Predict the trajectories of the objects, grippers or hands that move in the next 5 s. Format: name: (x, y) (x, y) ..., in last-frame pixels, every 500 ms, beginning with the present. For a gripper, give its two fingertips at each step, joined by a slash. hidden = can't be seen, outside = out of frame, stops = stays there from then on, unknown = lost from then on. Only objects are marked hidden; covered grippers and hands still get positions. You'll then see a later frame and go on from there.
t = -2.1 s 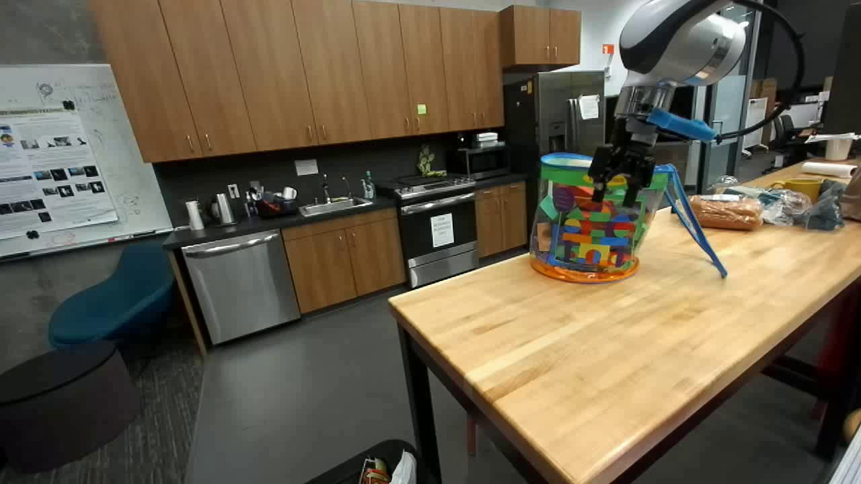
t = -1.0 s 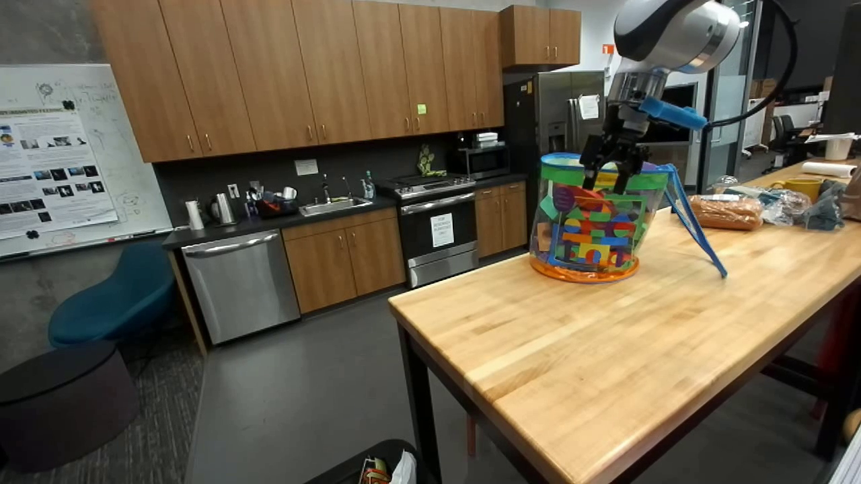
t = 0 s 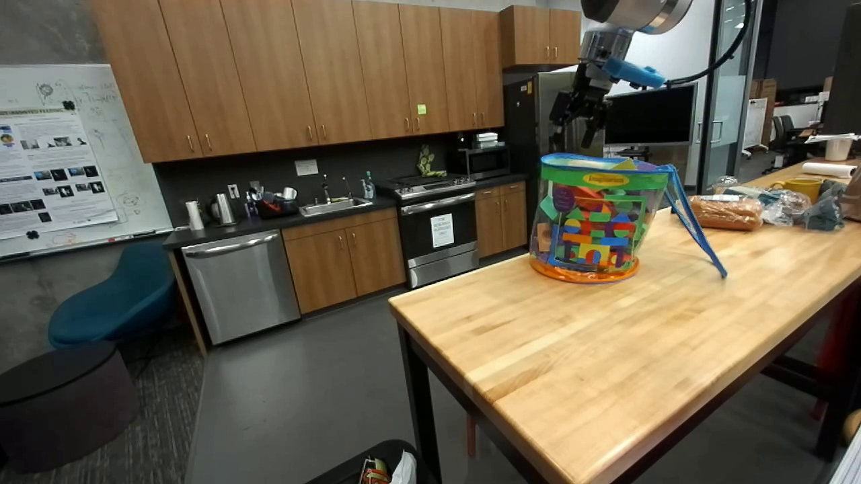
red foam block: (581, 199) (581, 199) (581, 199) (581, 199) (581, 199) (581, 199) (581, 198) (585, 180) (588, 156) (588, 146) (587, 147)
yellow foam wedge: (608, 169) (608, 169) (608, 169) (608, 170) (608, 171) (607, 172) (606, 173) (612, 168) (613, 148) (612, 134) (613, 134)
gripper: (583, 149)/(557, 146) (584, 150)/(558, 150) (598, 158)/(570, 161) (601, 173)/(573, 174) (594, 178)/(566, 174) (585, 183)/(557, 177) (575, 192)/(558, 188) (580, 178)/(564, 175) (579, 151)/(563, 146) (577, 137)/(561, 133) (573, 128)/(559, 127)

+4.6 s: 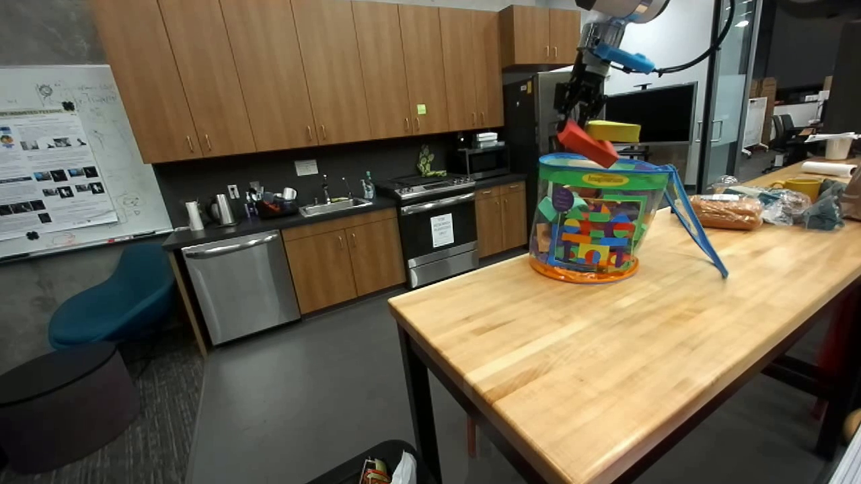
red foam block: (588, 144) (586, 148) (585, 152) (588, 172) (593, 218) (592, 264) (584, 313) (573, 360) stops
yellow foam wedge: (612, 132) (613, 134) (614, 136) (622, 155) (625, 199) (619, 242) (602, 292) (581, 343) stops
gripper: (576, 135)/(561, 132) (573, 127)/(559, 126) (573, 136)/(560, 136) (577, 163)/(568, 163) (585, 215)/(581, 218) (583, 264)/(582, 271) (582, 285)/(582, 297) (581, 279)/(581, 297) (566, 229)/(561, 238) (558, 183)/(551, 186) (541, 152)/(528, 150)

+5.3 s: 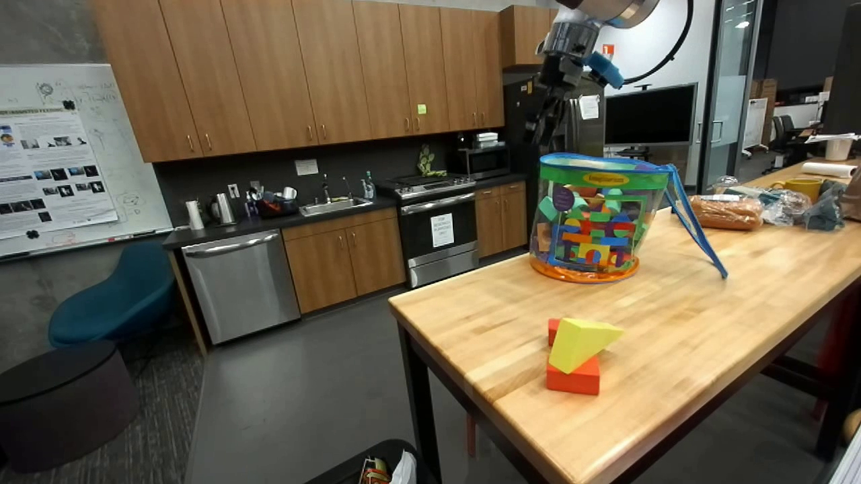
gripper: (543, 147)/(528, 144) (561, 149)/(543, 148) (577, 157)/(555, 155) (579, 164)/(552, 161) (582, 167)/(551, 164) (589, 174)/(557, 170) (592, 183)/(558, 180) (598, 186)/(563, 183) (584, 194)/(550, 189) (575, 207)/(544, 199) (569, 211)/(540, 199)

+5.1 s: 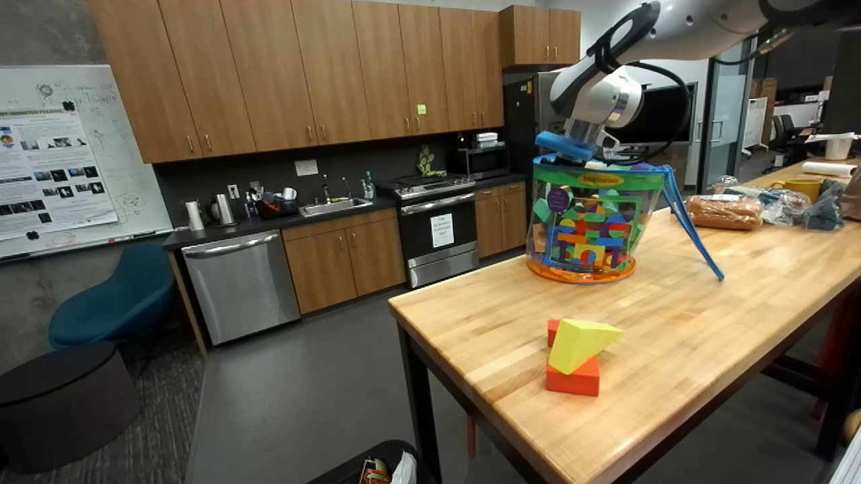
green foam arch block: (550, 214) (551, 215) (554, 216) (555, 206) (561, 187) (563, 172) (568, 156) (570, 142) (563, 149) (553, 181) (545, 216)
gripper: (568, 211)/(540, 198) (569, 216)/(541, 202) (565, 220)/(545, 210) (564, 210)/(547, 202) (569, 190)/(550, 182) (573, 174)/(554, 164) (574, 159)/(555, 147) (573, 142)/(554, 128) (566, 149)/(548, 133) (555, 185)/(540, 170) (558, 221)/(548, 204)

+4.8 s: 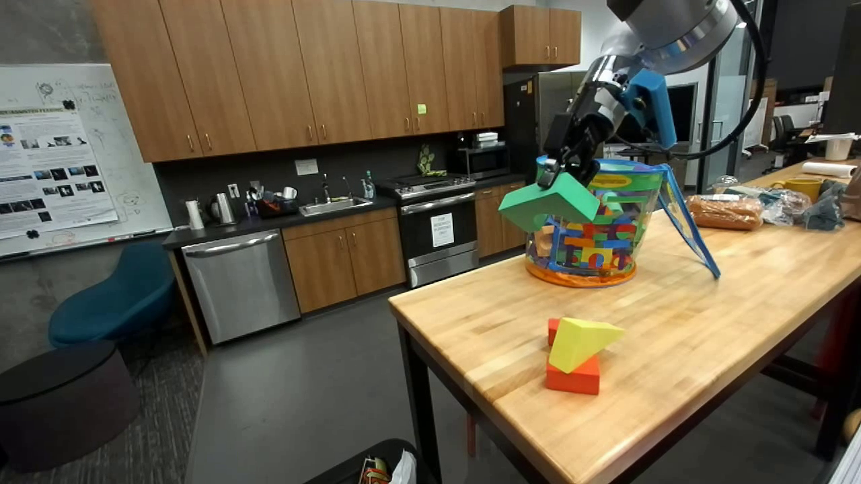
green foam arch block: (549, 203) (540, 235) (506, 246) (486, 257) (471, 271) (472, 279) (482, 307) (486, 323) stops
gripper: (556, 206)/(544, 190) (551, 238)/(541, 221) (514, 249)/(504, 231) (494, 261)/(485, 246) (472, 277)/(462, 264) (478, 281)/(467, 269) (492, 286)/(476, 271) (500, 286)/(481, 269) (501, 280)/(490, 274) (504, 275)/(504, 275) (514, 278)/(513, 278)

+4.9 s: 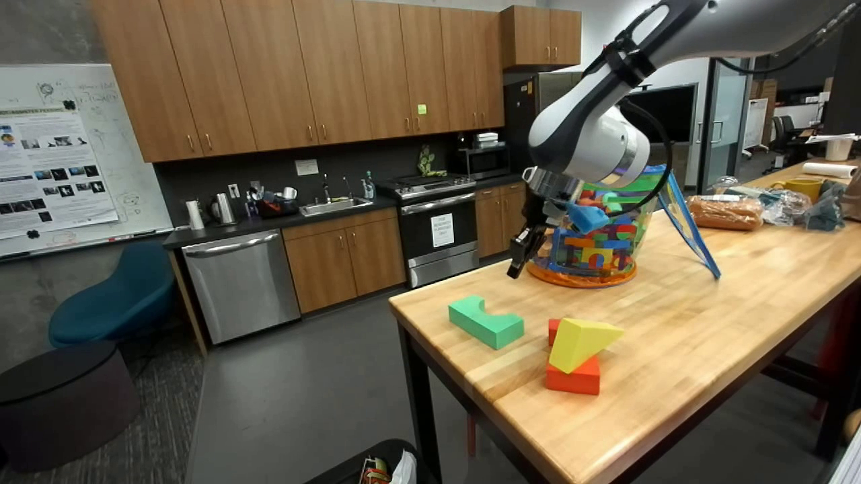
gripper: (511, 278)/(511, 278) (536, 279)/(536, 279) (543, 295)/(543, 295) (531, 307)/(531, 307) (513, 312)/(513, 313) (501, 314)/(500, 314) (498, 313)/(498, 313) (503, 304)/(503, 304) (514, 307)/(514, 307) stops

